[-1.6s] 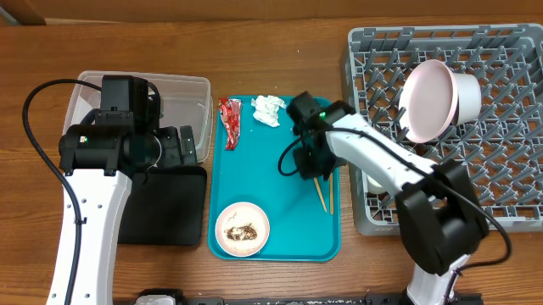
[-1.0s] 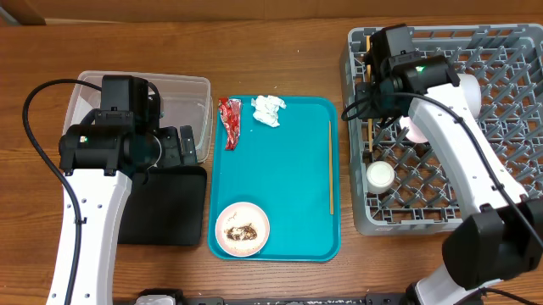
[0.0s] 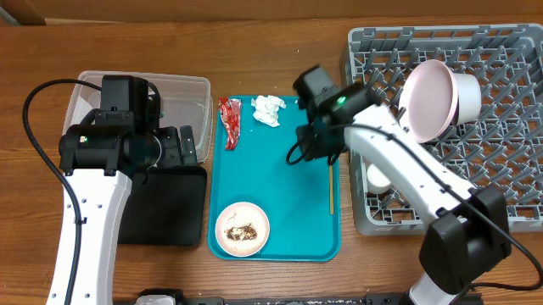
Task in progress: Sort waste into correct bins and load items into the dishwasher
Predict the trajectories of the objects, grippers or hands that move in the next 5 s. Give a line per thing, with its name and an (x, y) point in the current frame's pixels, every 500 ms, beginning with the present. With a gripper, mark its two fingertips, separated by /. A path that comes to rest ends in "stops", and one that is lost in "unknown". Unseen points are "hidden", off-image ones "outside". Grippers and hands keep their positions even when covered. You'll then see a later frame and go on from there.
wooden chopstick: (331, 168) (327, 169) (323, 169) (322, 171) (338, 141) (365, 91) hidden hidden hidden hidden hidden
robot's right gripper: (309, 153)/(326, 149) (322, 169)/(338, 166) (321, 174)/(335, 171) (325, 176)/(326, 176) (321, 167)/(321, 167) (365, 94)/(365, 93) (368, 106)/(387, 103) (327, 101)/(370, 90) (318, 148)/(365, 127) (407, 137)/(477, 115) (422, 155)/(486, 148)

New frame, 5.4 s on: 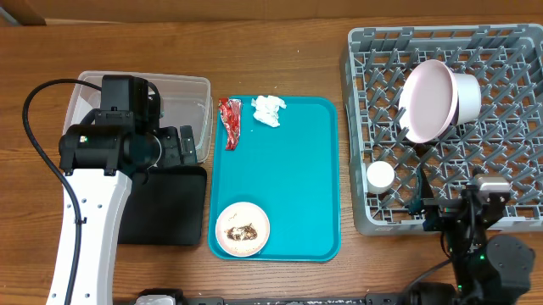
robot's left gripper: (144, 157)/(191, 148) (144, 157)/(191, 148) (144, 157)/(191, 148) (144, 157)/(191, 148) (171, 148)/(212, 134) (256, 188)/(285, 191) (270, 218)/(285, 222) (260, 221)/(276, 225) (249, 231)/(267, 234) (253, 231)/(271, 234) (262, 224)/(273, 226)

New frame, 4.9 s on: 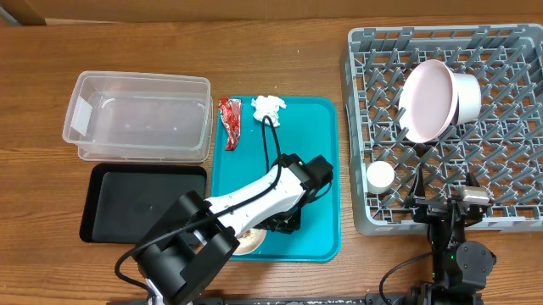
small pink bowl: (241, 228) (247, 213) (232, 207) (181, 193) (157, 185) (150, 180) (144, 177) (165, 162) (238, 121) (349, 73) (403, 80)
rice with brown food scrap: (240, 230) (246, 215) (230, 209) (178, 197) (157, 197) (158, 207) (158, 213) stops
robot's left gripper: (258, 226)/(273, 228) (270, 221)/(270, 221) (263, 206)/(264, 206) (199, 167)/(199, 167) (155, 178)/(155, 178) (160, 175)/(160, 175) (146, 173)/(146, 173) (164, 177)/(164, 177) (244, 120)/(244, 120) (366, 77)/(366, 78) (413, 82)/(413, 82)

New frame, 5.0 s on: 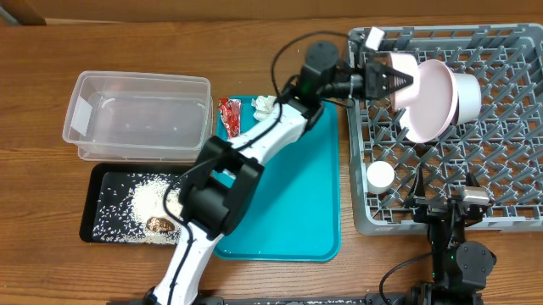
small pink bowl: (403, 80) (391, 95) (382, 93) (379, 93) (377, 93) stops
crumpled white napkin: (268, 110) (268, 110) (268, 110) (268, 110) (268, 110) (268, 111) (267, 115) (264, 118) hidden (186, 133) (186, 133)
robot's left gripper: (413, 82)/(413, 82) (401, 94)/(412, 90) (377, 90)/(390, 78) (327, 102)/(356, 88) (263, 99)/(302, 100) (258, 114)/(281, 116) (265, 119)/(270, 120) (250, 113)/(250, 113) (181, 118)/(187, 117) (205, 99)/(234, 95) (224, 128)/(251, 129)

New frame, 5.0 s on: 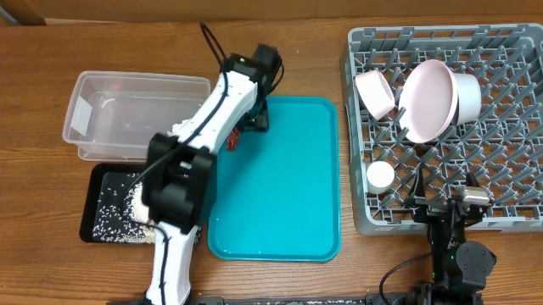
red wrapper: (230, 122) (229, 120) (214, 113) (173, 120) (162, 126) (156, 130) stops
robot's left gripper: (224, 128)/(251, 129) (234, 138)/(235, 138) (215, 117)/(215, 117) (170, 126)/(199, 106) (171, 127)/(220, 112) (201, 147)/(260, 149) (234, 83)/(293, 101) (180, 87)/(237, 105) (142, 146)/(197, 156) (133, 171)/(185, 173) (147, 173)/(192, 174)

